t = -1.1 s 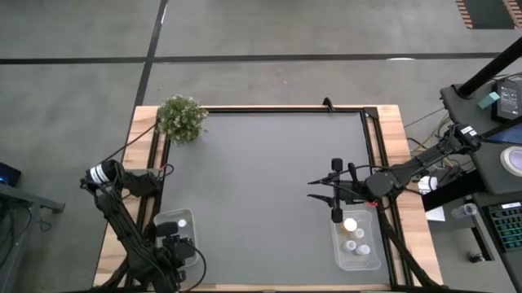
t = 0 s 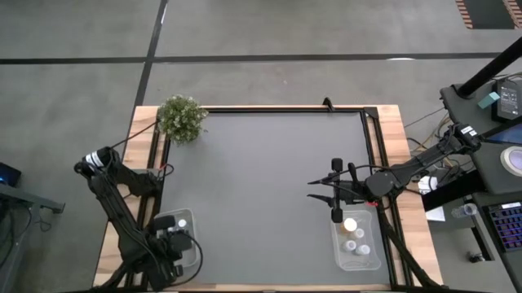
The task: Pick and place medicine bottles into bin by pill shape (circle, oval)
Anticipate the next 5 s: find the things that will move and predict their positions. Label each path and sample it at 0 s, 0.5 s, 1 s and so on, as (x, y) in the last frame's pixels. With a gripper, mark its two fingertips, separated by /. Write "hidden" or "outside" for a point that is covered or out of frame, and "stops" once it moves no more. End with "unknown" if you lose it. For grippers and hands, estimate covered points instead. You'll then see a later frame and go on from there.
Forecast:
robot's left gripper: (181, 244)/(182, 249) (186, 244)/(186, 244) (221, 224)/(221, 224) (223, 219)/(223, 219) (188, 213)/(188, 214) (189, 213)/(189, 213) (195, 217)/(195, 218) (198, 217)/(198, 217) (237, 215)/(236, 215) (219, 170)/(219, 170) (206, 169)/(206, 169)
robot's right gripper: (308, 194)/(308, 185) (308, 194)/(308, 185) (308, 194)/(308, 185) (305, 198)/(305, 189) (300, 194)/(300, 185) (299, 191)/(300, 183) (299, 191)/(300, 183) (299, 191)/(300, 183) (300, 181)/(300, 174) (319, 170)/(319, 167) (331, 166)/(331, 164)

